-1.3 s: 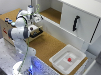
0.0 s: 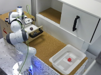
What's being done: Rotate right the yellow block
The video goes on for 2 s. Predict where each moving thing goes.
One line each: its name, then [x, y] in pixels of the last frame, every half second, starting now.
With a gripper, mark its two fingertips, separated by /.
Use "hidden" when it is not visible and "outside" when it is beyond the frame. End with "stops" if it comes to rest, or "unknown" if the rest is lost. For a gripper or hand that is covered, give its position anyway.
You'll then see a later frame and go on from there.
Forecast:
gripper: [24, 26]/[19, 28] [26, 28]/[22, 30] [28, 29]/[24, 32] [28, 29]/[25, 32] [27, 30]/[25, 31]

